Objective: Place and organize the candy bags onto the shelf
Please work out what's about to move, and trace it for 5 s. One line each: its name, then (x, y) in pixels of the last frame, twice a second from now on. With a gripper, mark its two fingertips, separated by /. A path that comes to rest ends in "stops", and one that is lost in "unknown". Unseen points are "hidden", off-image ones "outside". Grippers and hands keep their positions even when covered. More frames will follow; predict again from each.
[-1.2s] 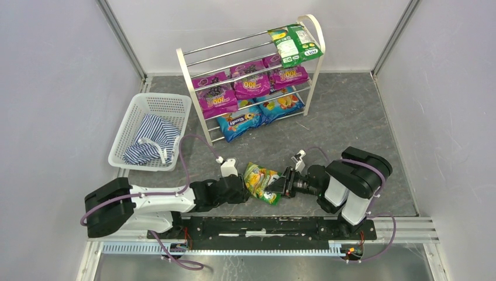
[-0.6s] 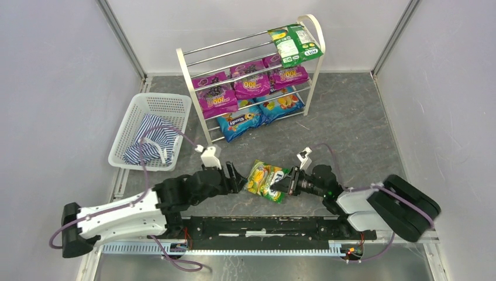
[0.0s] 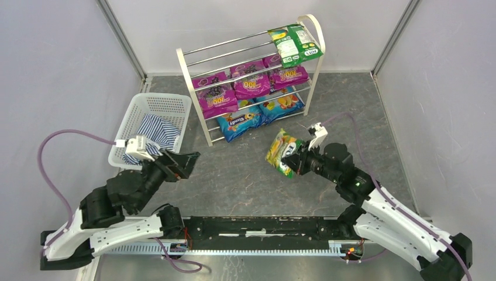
yellow-green Fox's candy bag: (284, 153) (269, 111) (255, 69) (247, 44) (250, 40) (253, 52) (256, 54) stops
robot's left gripper: (181, 154)/(199, 152) (169, 157)/(187, 155) stops
robot's right gripper: (282, 159)/(282, 158) (280, 102)/(280, 102) (254, 60)/(254, 60) (247, 37)/(247, 37) (249, 33)/(249, 33) (253, 53)/(253, 53) (263, 52)/(263, 52) (262, 53)/(264, 55) (263, 63)/(268, 68) (262, 63)/(262, 63) (262, 62)/(265, 65)

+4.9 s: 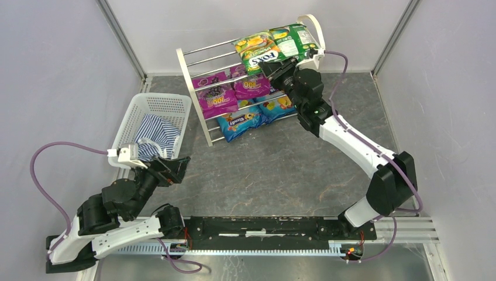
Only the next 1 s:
robot's left gripper: (170, 158)/(189, 156) (170, 158)/(189, 156) (154, 149)/(170, 146)
robot's right gripper: (262, 62)/(264, 64) (271, 92)/(286, 96) (325, 125)/(351, 119)

